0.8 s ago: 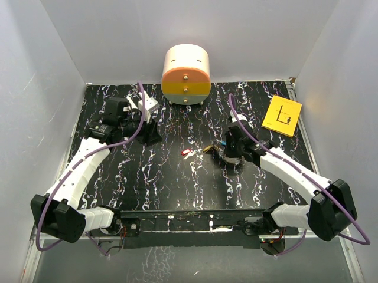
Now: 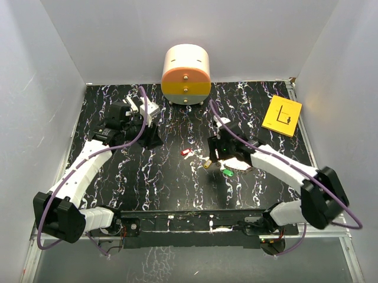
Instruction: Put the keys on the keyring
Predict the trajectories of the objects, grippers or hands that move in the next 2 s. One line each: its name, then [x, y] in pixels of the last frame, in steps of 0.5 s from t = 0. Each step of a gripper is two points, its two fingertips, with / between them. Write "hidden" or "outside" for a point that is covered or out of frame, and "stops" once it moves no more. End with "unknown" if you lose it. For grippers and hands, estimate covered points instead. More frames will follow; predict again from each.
yellow-tagged key: [207, 164] [207, 165] [207, 165] [205, 170] [198, 182]
green-tagged key: [227, 172] [227, 172] [226, 171] [222, 173] [214, 177]
large metal keyring: [237, 164] [237, 164] [236, 164] [231, 164] [220, 166]
robot's right gripper: [210, 157]/[221, 154] [201, 165]/[212, 164] [204, 161]/[211, 160] [198, 166]/[201, 165] [196, 181]/[206, 175]

